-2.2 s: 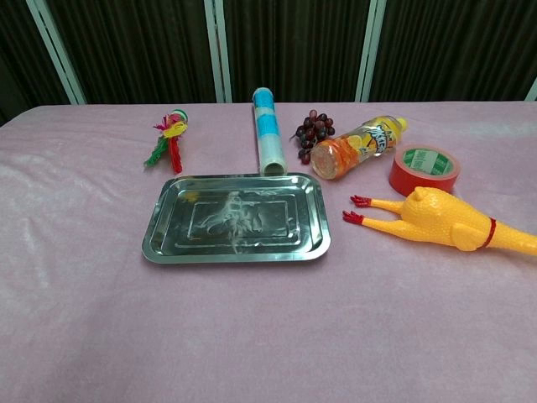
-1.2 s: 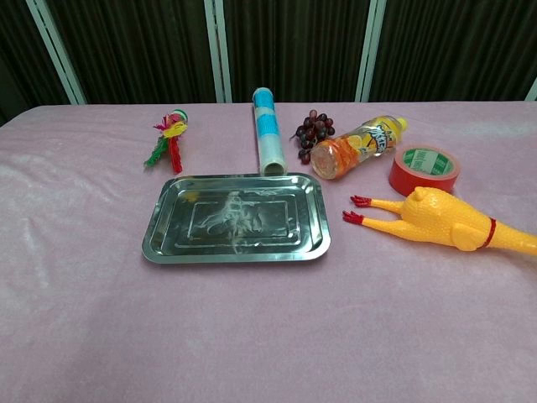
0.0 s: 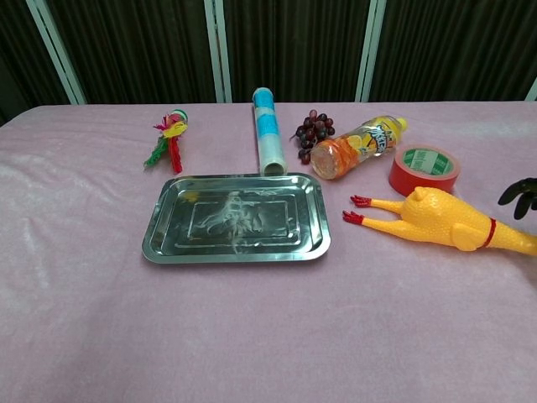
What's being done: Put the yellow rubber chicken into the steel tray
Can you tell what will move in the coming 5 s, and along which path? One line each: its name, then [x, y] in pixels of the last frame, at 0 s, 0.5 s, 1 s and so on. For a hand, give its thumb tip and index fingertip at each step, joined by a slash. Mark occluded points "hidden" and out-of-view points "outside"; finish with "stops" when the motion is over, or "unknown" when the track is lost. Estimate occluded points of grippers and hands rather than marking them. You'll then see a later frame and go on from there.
yellow rubber chicken: [453, 225] [453, 225] [453, 221] [455, 204] [462, 191] [462, 166] [441, 148] [387, 149] [349, 150] [342, 151] [347, 149]
left robot hand: outside outside outside outside outside outside [64, 187]/[112, 65] [190, 197]/[237, 67] [254, 195]/[290, 69] [275, 189]/[307, 73] [290, 157]/[312, 94]
right robot hand: [535, 256]/[499, 202] [535, 271]/[517, 232] [524, 258]/[512, 228] [519, 229]/[515, 219] [529, 215]/[527, 201] [531, 198]/[530, 194] [511, 186]/[506, 196] [455, 186]/[446, 197] [411, 184]/[404, 196] [402, 186]/[395, 199] [407, 186]/[401, 200]

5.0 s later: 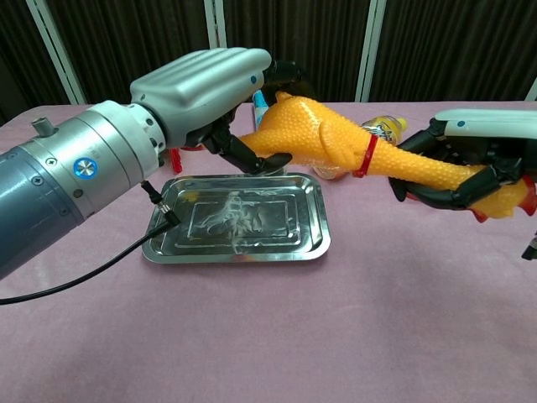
yellow rubber chicken: [347, 149] [353, 144] [362, 143] [366, 130] [369, 129] [370, 134] [373, 135] [375, 133] [377, 133] [381, 134] [386, 130]
left robot hand: [290, 157]/[312, 94] [300, 149]/[320, 87] [311, 151]/[325, 88] [302, 170]/[331, 48] [322, 145]/[336, 71] [328, 142]/[337, 82] [322, 154]/[342, 48] [318, 165]/[346, 31] [328, 154]/[347, 53] [342, 134]/[347, 75] [339, 136]/[349, 59]
right robot hand: [407, 186]/[401, 200] [413, 183]/[406, 196] [420, 176]/[413, 189] [423, 170]/[415, 182] [424, 170]/[417, 184] [426, 173]/[418, 188] [428, 173]/[421, 186] [429, 172]/[422, 184] [431, 171]/[424, 184] [434, 170]/[427, 184] [438, 169]/[430, 182]

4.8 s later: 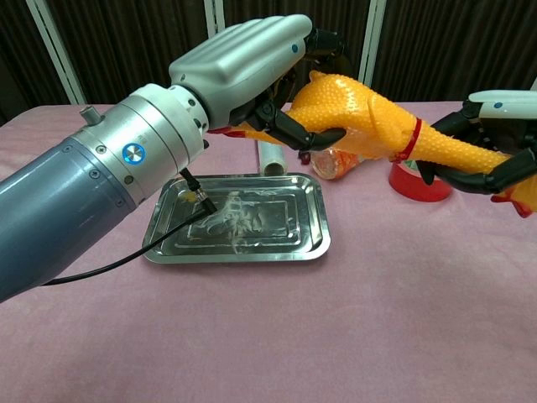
yellow rubber chicken: [383, 132] [390, 128] [393, 137] [380, 135] [334, 144] [279, 174] [265, 182] [266, 192] [272, 207] [274, 202] [274, 202]
left robot hand: [345, 132]/[350, 73] [331, 143]/[347, 37] [321, 139]/[337, 3] [221, 146]/[244, 18] [81, 151]/[105, 21] [10, 147]/[25, 8] [17, 151]/[35, 25] [16, 150]/[34, 27] [15, 146]/[30, 22] [8, 144]/[20, 18] outside
right robot hand: [436, 170]/[429, 183] [441, 168]/[433, 181] [444, 172]/[437, 185] [428, 169]/[422, 180] [378, 173]/[372, 184] [321, 191]/[317, 202] [302, 196]/[299, 206] [304, 205]/[300, 212] [324, 225]/[279, 154] [347, 201]/[297, 134] [493, 118]/[480, 107]

